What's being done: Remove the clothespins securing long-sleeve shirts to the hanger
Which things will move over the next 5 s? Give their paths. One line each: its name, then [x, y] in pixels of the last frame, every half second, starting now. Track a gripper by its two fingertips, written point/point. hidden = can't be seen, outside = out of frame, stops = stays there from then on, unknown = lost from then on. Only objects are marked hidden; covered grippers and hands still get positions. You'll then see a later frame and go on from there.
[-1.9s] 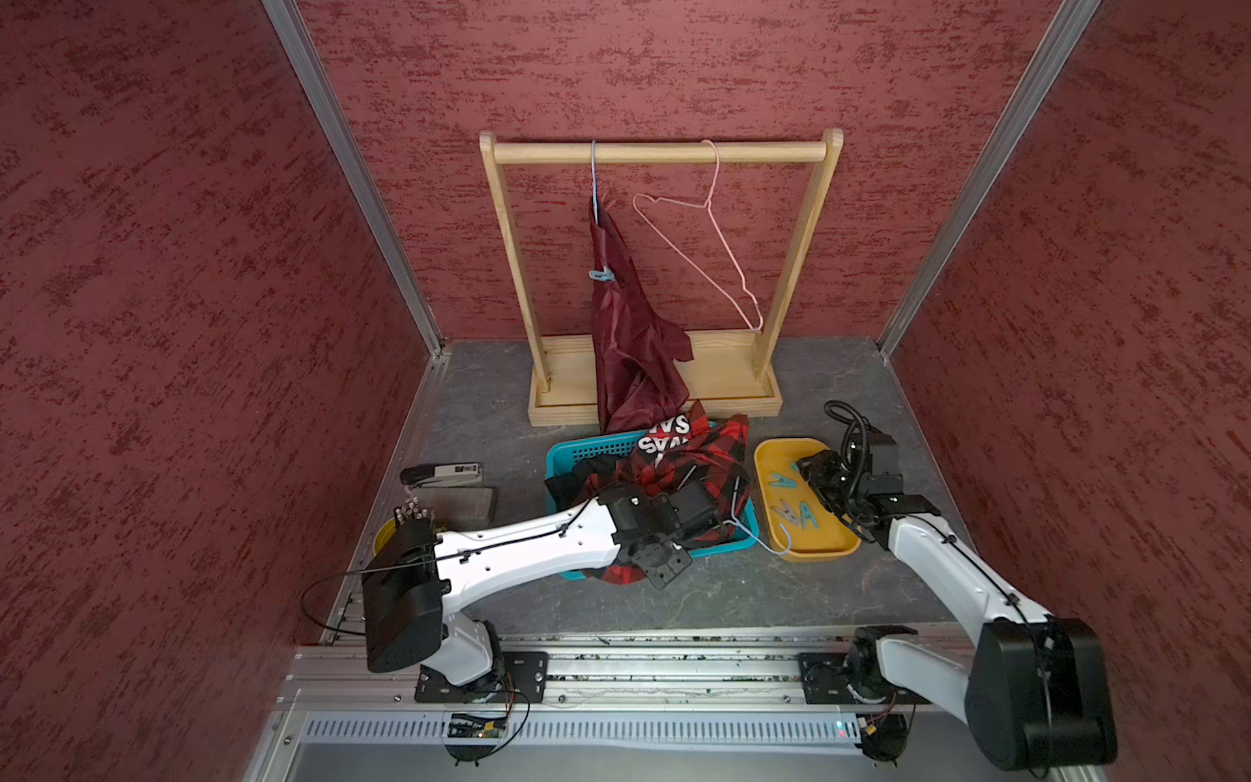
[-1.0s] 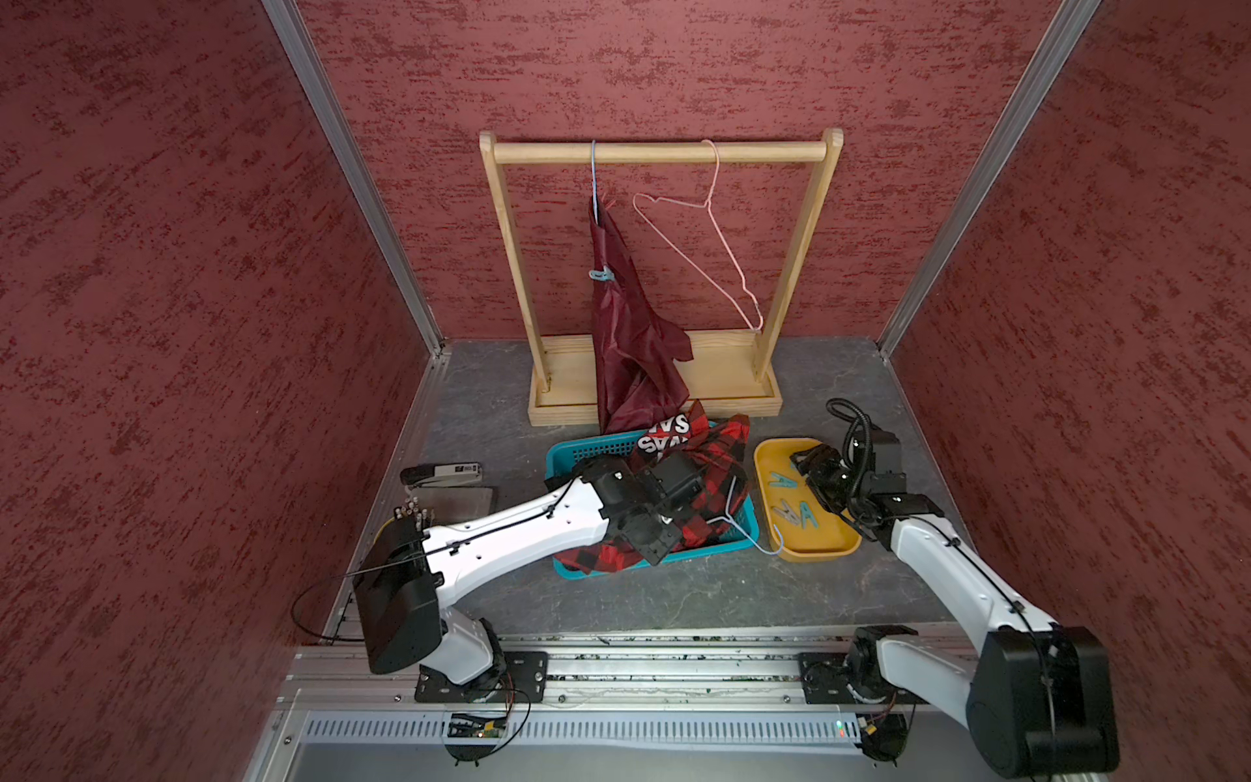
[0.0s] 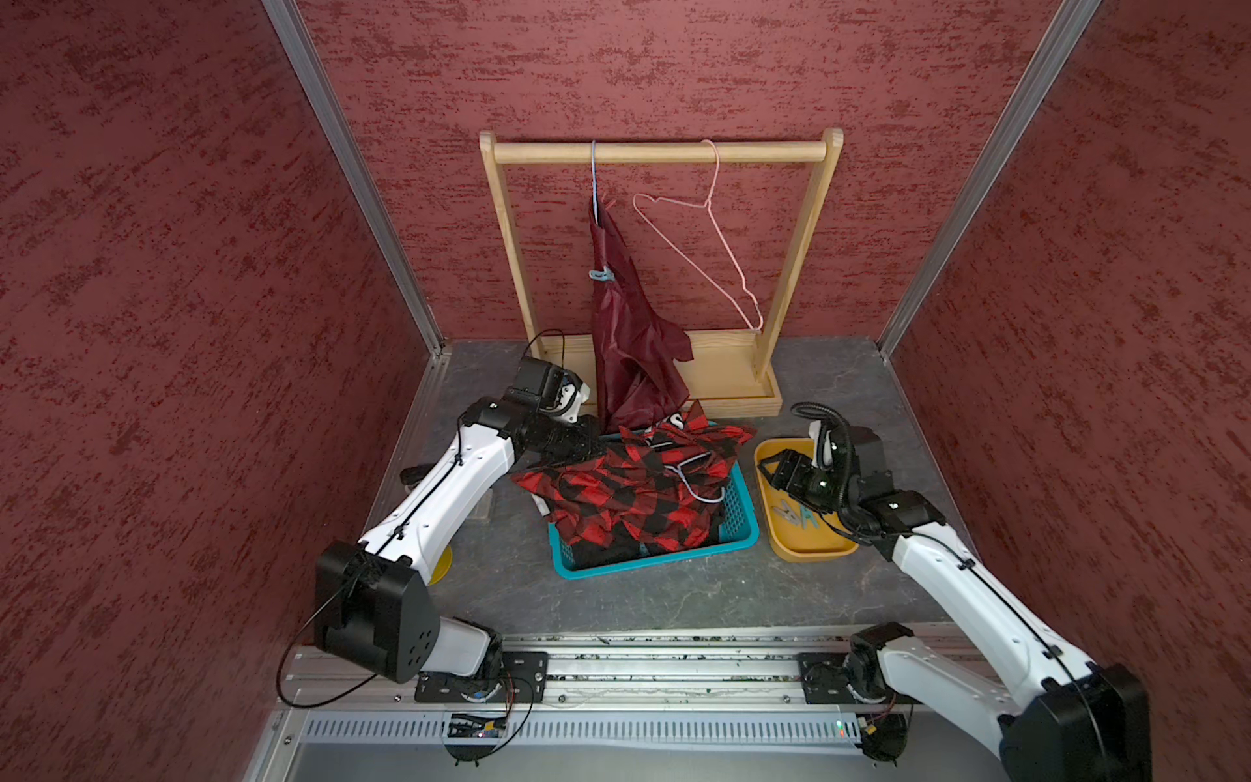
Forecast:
robot's left gripper: [605, 451]/[605, 450] [607, 447]/[608, 446] [607, 456]/[608, 456] [604, 474]/[615, 470] [612, 481]/[647, 486] [611, 475]/[644, 507] [626, 470]/[642, 490] [637, 478]/[639, 480] [638, 486]/[639, 488] stops
robot's right gripper: [758, 465]/[781, 479] [691, 499]/[709, 501] [658, 449]/[679, 451] [636, 432]/[658, 435] [643, 433]/[665, 438] [644, 433]/[665, 438] [643, 434]/[665, 439] [643, 432]/[667, 438] [653, 422]/[684, 435] [707, 404]/[735, 425] [698, 435]/[719, 438]

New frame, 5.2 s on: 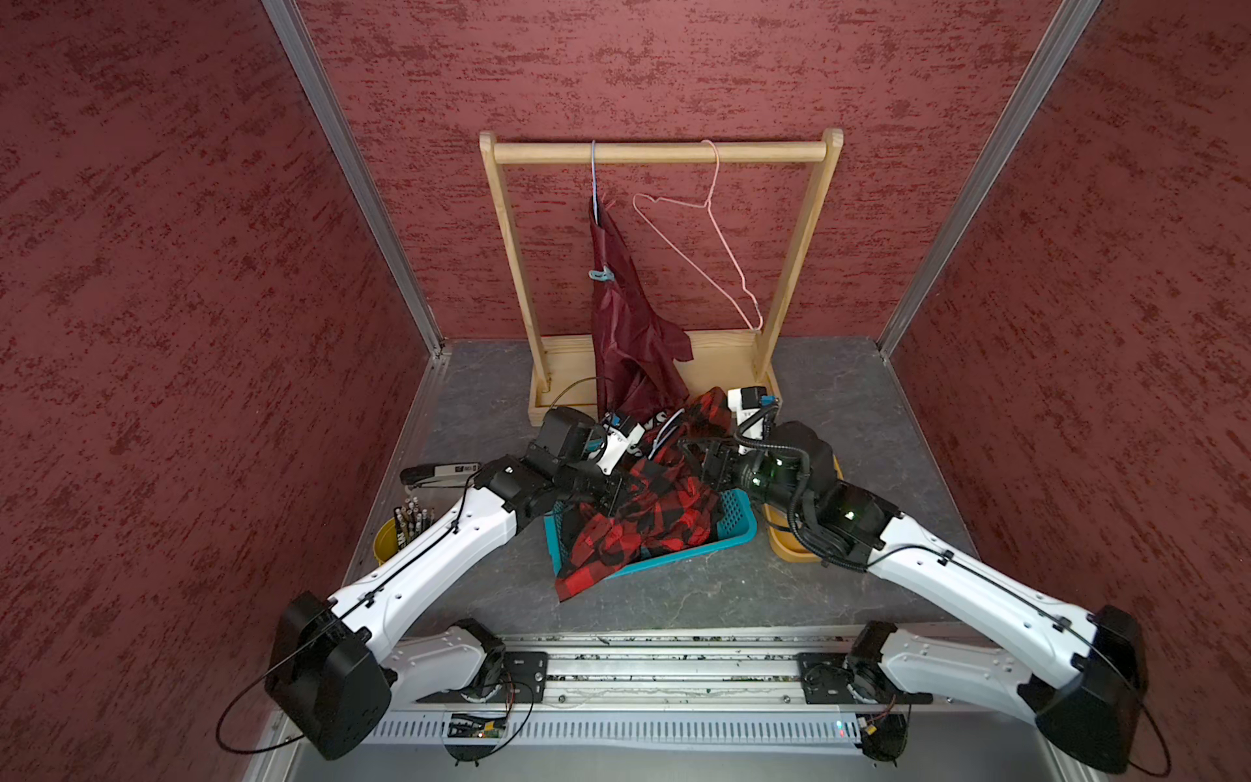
pale blue wire hanger: [663, 448] [658, 451] [653, 454] [652, 457] [654, 459] [659, 457] [664, 455] [672, 448] [682, 439] [688, 434] [704, 420]
robot's left gripper: [642, 487]/[643, 488] [643, 485]/[645, 486] [643, 483]/[645, 484] [619, 463]/[652, 482] [559, 471]/[601, 492] [559, 505]/[590, 521] [575, 509]/[577, 510] [570, 481]/[573, 482] [562, 487]/[584, 491] [573, 494]/[574, 494] [550, 496]/[551, 496]
robot's right gripper: [678, 443]/[696, 441] [645, 444]/[663, 440] [649, 434]/[651, 434] [651, 416]/[654, 415] [657, 404]/[660, 403] [666, 401]/[670, 399] [677, 393]/[680, 392] [693, 388]/[696, 388] [712, 379]/[715, 379] [714, 377]/[717, 377] [747, 374]/[750, 374]

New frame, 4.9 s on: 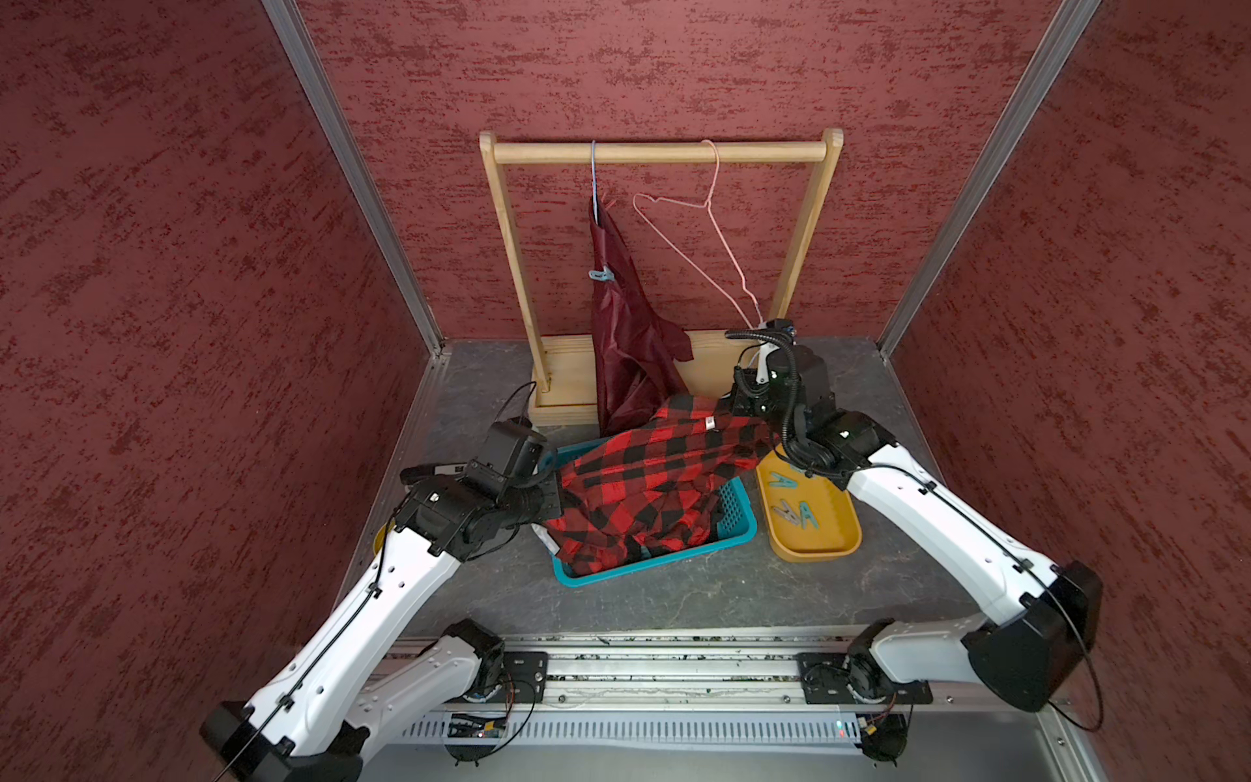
pale blue wire hanger: [702, 422] [713, 413] [712, 401] [695, 400] [681, 404] [679, 408] [679, 413] [678, 418] [675, 423] [667, 428] [653, 411]
robot's left gripper: [552, 494]/[553, 493] [541, 500]/[542, 500] [525, 511]/[526, 511] [553, 506]/[554, 506] [563, 485]/[601, 479] [540, 434]/[590, 449] [599, 411]/[628, 433] [618, 426]/[631, 436] [628, 433]/[628, 434] [623, 442]/[624, 443] [601, 446]/[602, 447]
robot's right gripper: [739, 373]/[742, 373] [761, 375]/[764, 376] [777, 373]/[780, 374] [766, 367]/[769, 369] [738, 369]/[741, 370] [729, 364]/[731, 365] [707, 368]/[710, 368] [696, 370]/[698, 370] [692, 371]/[695, 371] [677, 370]/[703, 367] [689, 350]/[726, 348]

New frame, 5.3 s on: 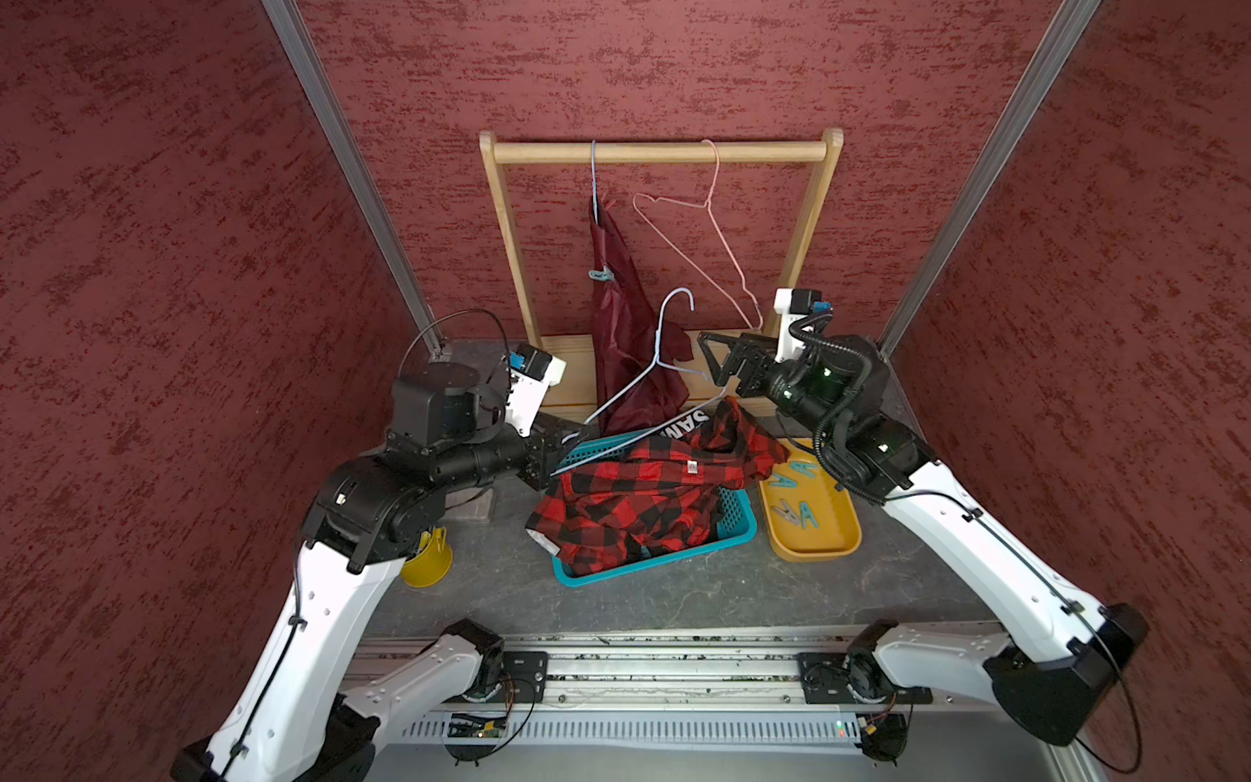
pale blue wire hanger: [645, 401] [636, 330] [627, 259] [622, 221] [623, 230] [623, 239] stops
robot's left gripper: [585, 428]/[586, 429] [558, 355]/[560, 356] [603, 296]/[605, 296] [608, 264]/[610, 264] [607, 264]/[609, 264] [601, 282]/[626, 281] [575, 282]/[637, 278] [561, 361]/[617, 371] [549, 512]/[598, 516] [538, 510]/[590, 508] [522, 496]/[576, 492]
robot's right gripper: [702, 335]/[741, 337] [720, 324]/[762, 330] [719, 339]/[759, 345] [716, 361]/[753, 366] [717, 371]/[754, 375] [715, 380]/[751, 385] [716, 388]/[751, 394] [730, 412]/[768, 425] [710, 439]/[735, 454] [658, 434]/[658, 435] [611, 485]/[612, 486]

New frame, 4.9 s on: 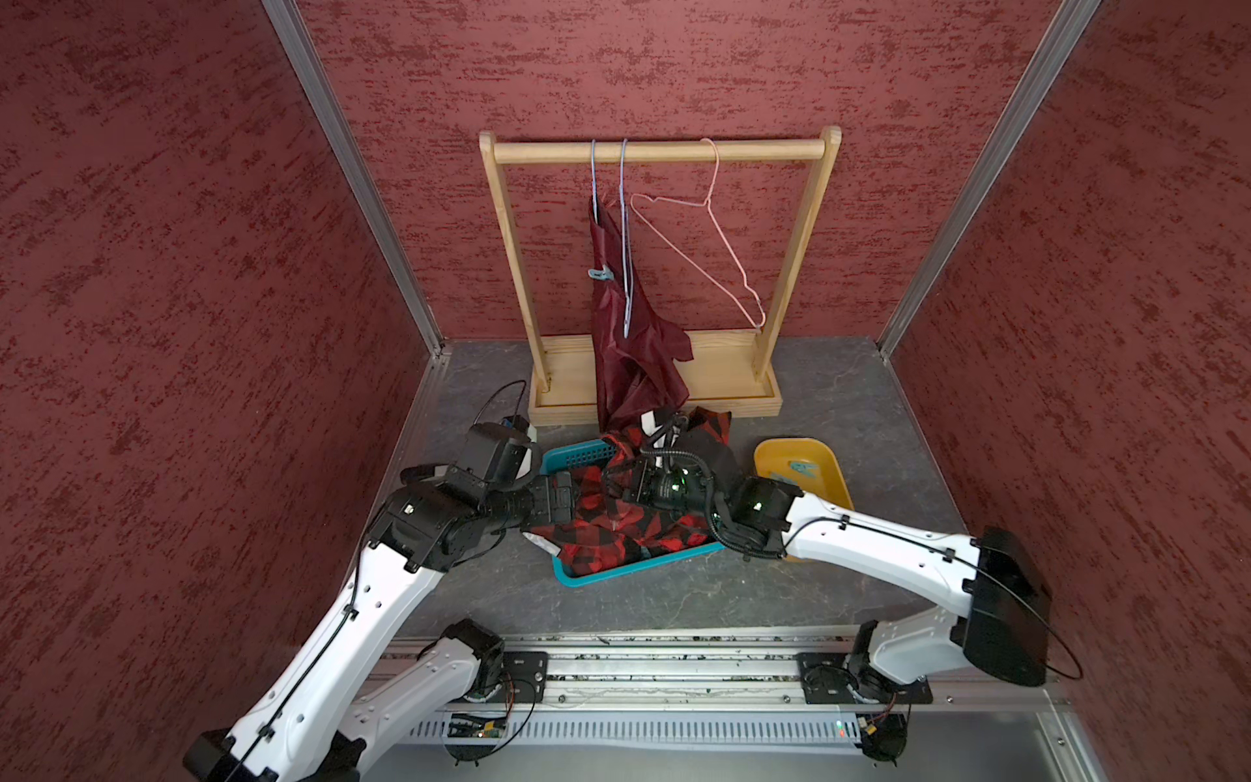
robot's left gripper: [523, 496]/[577, 493] [519, 508]/[573, 504] [557, 523]/[607, 517] [586, 505]/[631, 494] [596, 508]/[642, 501] [596, 507]/[642, 502] [594, 506]/[639, 499] [592, 503]/[637, 498] [568, 451]/[615, 448] [556, 373]/[604, 361] [575, 329]/[611, 317]
robot's right gripper: [604, 474]/[605, 475] [624, 514]/[626, 514] [613, 498]/[642, 507] [637, 472]/[673, 486] [687, 411]/[722, 430] [656, 449]/[682, 462] [657, 459]/[678, 477] [661, 463]/[683, 485] [655, 427]/[689, 448] [669, 419]/[708, 430] [671, 417]/[709, 428]

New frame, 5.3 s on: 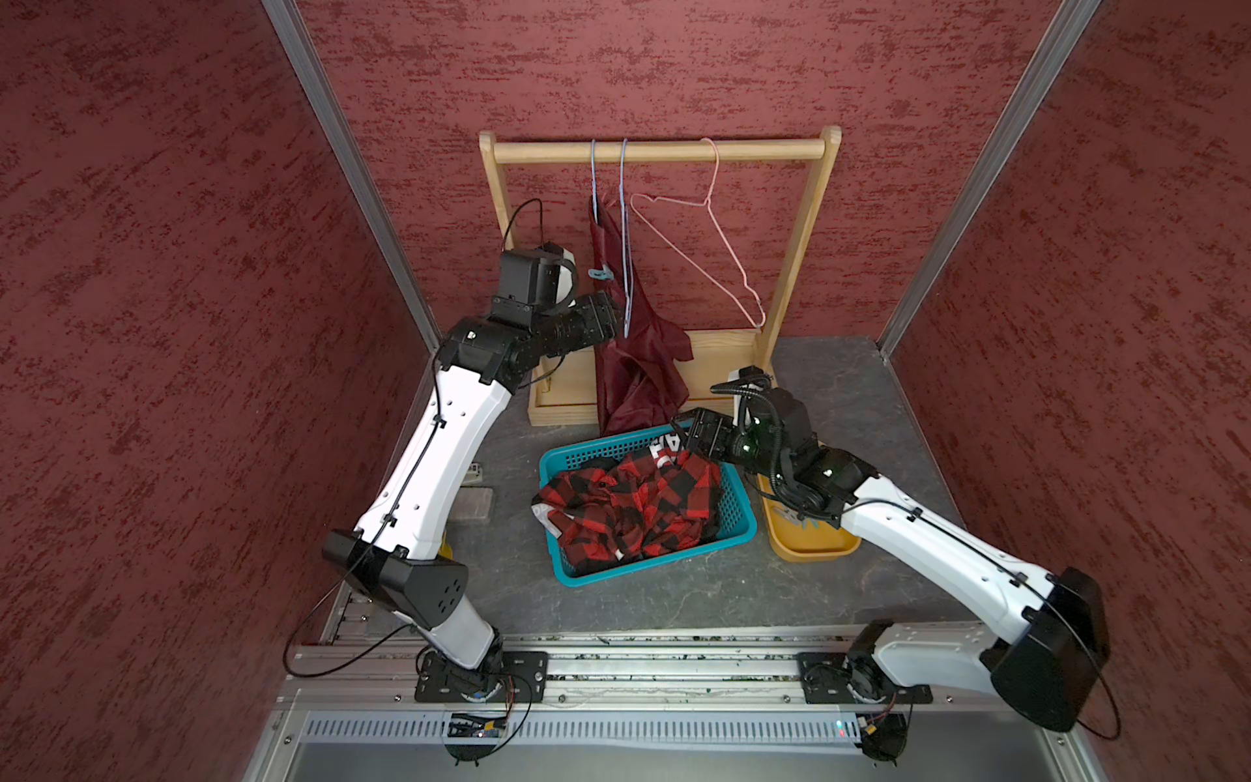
maroon shirt: [633, 336] [632, 336] [631, 335] [627, 332] [615, 330] [603, 328] [588, 327] [567, 328] [503, 343] [457, 358] [446, 368]
light blue wire hanger: [598, 221] [597, 221] [595, 221] [587, 222] [573, 226] [558, 230] [538, 238] [510, 252] [433, 284] [373, 312] [352, 326]
blue clothespin: [600, 276] [600, 276] [597, 275] [587, 275] [569, 282] [550, 289] [525, 304] [489, 332] [404, 390] [339, 439] [317, 461]
red clothespin: [606, 199] [606, 199] [607, 199] [610, 200] [599, 202] [589, 204] [577, 208] [563, 215] [515, 209] [481, 206] [473, 207]
robot's left gripper: [589, 323]/[623, 312] [591, 321]/[620, 312] [604, 312]/[611, 310] [603, 300]/[605, 300] [577, 290]/[580, 290] [564, 325]/[567, 325] [552, 344]/[554, 344] [520, 379]/[522, 379] [460, 431]/[462, 431] [409, 479]/[411, 479] [403, 494]/[406, 496]
robot's right gripper: [671, 422]/[709, 432] [674, 422]/[712, 431] [676, 421]/[714, 430] [675, 425]/[712, 434] [656, 427]/[692, 430] [603, 431]/[639, 425] [557, 434]/[594, 422] [534, 390]/[569, 382] [516, 330]/[560, 325] [516, 326]/[572, 318] [534, 310]/[602, 301]

